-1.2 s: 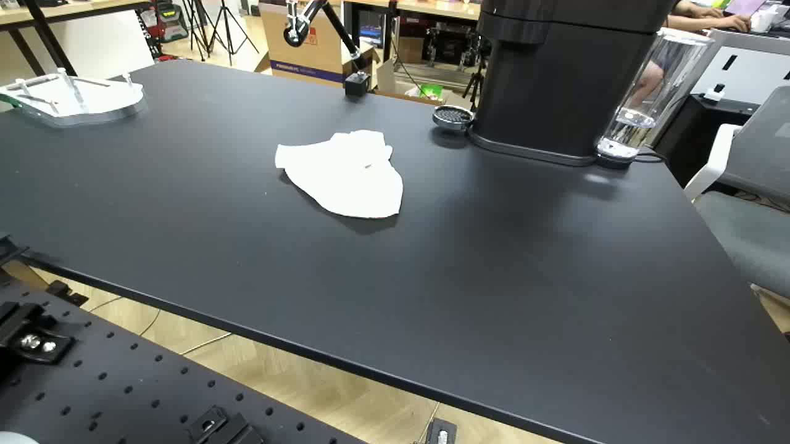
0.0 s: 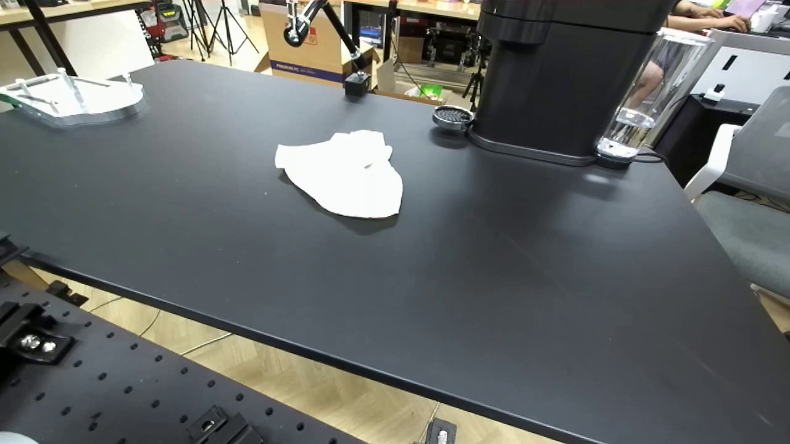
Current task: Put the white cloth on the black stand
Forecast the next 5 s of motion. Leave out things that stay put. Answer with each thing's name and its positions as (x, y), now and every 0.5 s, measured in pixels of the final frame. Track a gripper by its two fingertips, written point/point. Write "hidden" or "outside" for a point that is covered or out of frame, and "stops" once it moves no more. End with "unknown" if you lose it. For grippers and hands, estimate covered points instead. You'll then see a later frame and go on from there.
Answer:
white cloth: (347, 173) (347, 173) (347, 173) (347, 173) (347, 173) (353, 172) (365, 158) (339, 84) (304, 40) (275, 20) (282, 27)
black two-finger gripper: outside outside outside (321, 146)/(376, 137) (339, 158)/(367, 153) (356, 149)/(364, 148) (360, 122)/(367, 121) outside outside outside outside

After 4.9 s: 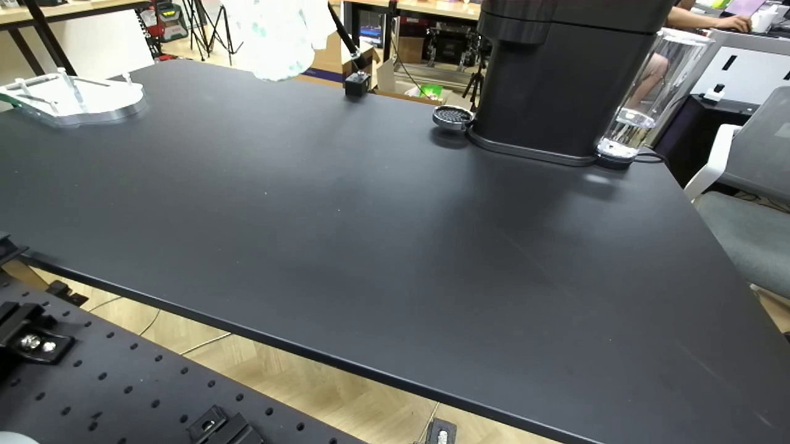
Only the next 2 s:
white cloth: (280, 26) (288, 31) (291, 32) stops

